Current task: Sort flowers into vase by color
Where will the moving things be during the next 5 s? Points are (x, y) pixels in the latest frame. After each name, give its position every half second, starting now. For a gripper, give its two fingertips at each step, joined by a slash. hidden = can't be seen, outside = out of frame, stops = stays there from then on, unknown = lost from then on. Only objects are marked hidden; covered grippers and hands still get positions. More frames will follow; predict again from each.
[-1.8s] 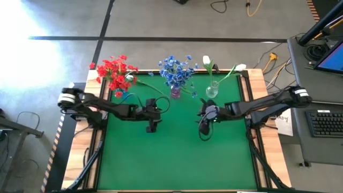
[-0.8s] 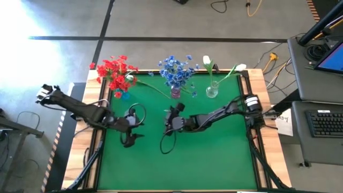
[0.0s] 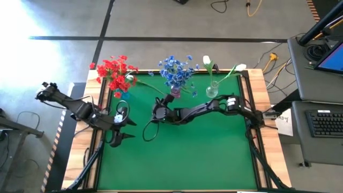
robot's left gripper: (136, 126)/(134, 137) (135, 124)/(133, 135) (135, 122)/(133, 133) (135, 120)/(134, 131) (135, 119)/(135, 130) (137, 118)/(137, 128) (148, 111)/(150, 122) (156, 99)/(159, 107) (158, 92)/(158, 100) (156, 86)/(155, 94) (156, 84)/(156, 91)
robot's right gripper: (153, 104)/(155, 100) (152, 94)/(155, 91) (153, 93)/(156, 88) (148, 94)/(152, 90) (146, 92)/(149, 88) (150, 109)/(152, 103) (171, 113)/(174, 106) (181, 111)/(184, 104) stops

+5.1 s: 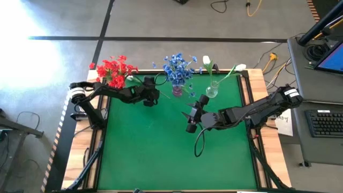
white tulip with long green stem: (147, 86) (147, 86) (147, 86) (147, 86) (147, 86) (148, 88) (150, 91) (151, 95) (153, 98) stops
robot's left gripper: (157, 84)/(156, 91) (157, 88)/(156, 92) (157, 88)/(157, 88) (158, 89)/(158, 89) (158, 91)/(158, 91) (156, 94)/(156, 94) (156, 95)/(156, 95) (158, 101)/(158, 101) (159, 105)/(159, 105) (157, 112)/(157, 112) (154, 123)/(154, 123)
robot's right gripper: (182, 111)/(185, 104) (182, 111)/(185, 104) (182, 111)/(185, 104) (182, 111)/(185, 104) (182, 111)/(185, 104) (182, 111)/(185, 104) (182, 110)/(185, 104) (182, 110)/(185, 104) (182, 111)/(185, 104) (180, 115)/(183, 108) (170, 117)/(173, 111)

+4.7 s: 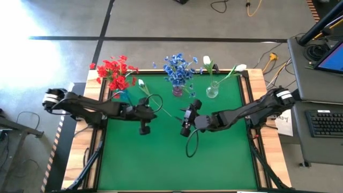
white tulip with long green stem: (153, 99) (153, 99) (153, 99) (155, 103) (161, 115) (166, 127) (168, 131) (167, 131) (174, 126) (188, 110) (204, 87)
robot's left gripper: (157, 117)/(157, 117) (153, 124)/(153, 124) (150, 124)/(150, 124) (149, 122)/(149, 122) (149, 122)/(149, 122) (150, 120)/(150, 120) (149, 117)/(149, 117) (149, 117)/(149, 117) (149, 117)/(149, 117) (153, 116)/(153, 116) (155, 112)/(155, 112)
robot's right gripper: (176, 116)/(179, 109) (167, 118)/(169, 112) (163, 116)/(167, 108) (168, 117)/(169, 115) (188, 134)/(188, 134) (189, 139)/(191, 132) (158, 130)/(160, 123) (157, 131)/(157, 128) (163, 128)/(163, 128) (184, 98)/(184, 98) (208, 67)/(208, 67)

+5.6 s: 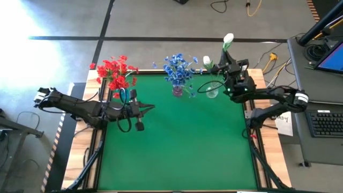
white tulip with long green stem: (224, 59) (221, 60) (218, 62) (217, 63) (215, 70) (213, 75) stops
white tulip with curved stem: (228, 76) (229, 77) (229, 77) (229, 77) (229, 79) (227, 84) stops
robot's left gripper: (155, 107)/(155, 107) (155, 105)/(155, 105) (155, 105)/(155, 105) (155, 105)/(155, 105) (155, 105)/(155, 105) (155, 105)/(155, 105) (156, 115)/(156, 115) (149, 123)/(149, 123) (140, 119)/(140, 119) (140, 107)/(140, 107) (131, 114)/(131, 114)
robot's right gripper: (223, 49)/(223, 49) (221, 51)/(222, 50) (217, 52)/(218, 52) (218, 53)/(218, 53) (213, 56)/(218, 55) (213, 62)/(223, 61) (215, 67)/(227, 64) (212, 77)/(224, 72) (208, 89)/(219, 81) (202, 105)/(209, 95) (212, 104)/(216, 94)

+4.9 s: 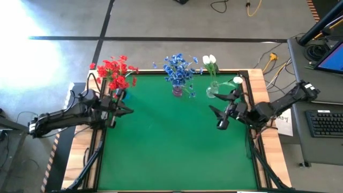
robot's left gripper: (134, 112)/(134, 112) (123, 123)/(123, 123) (115, 138)/(115, 138) (120, 141)/(120, 141) (125, 139)/(125, 139) stops
robot's right gripper: (209, 104)/(213, 94) (216, 102)/(220, 93) (219, 105)/(222, 95) (226, 106)/(228, 96) (230, 109)/(231, 99) (228, 109)/(229, 100) (227, 106)/(229, 97) (224, 108)/(226, 100) (218, 116)/(219, 107) (216, 116)/(217, 107) (217, 121)/(216, 112)

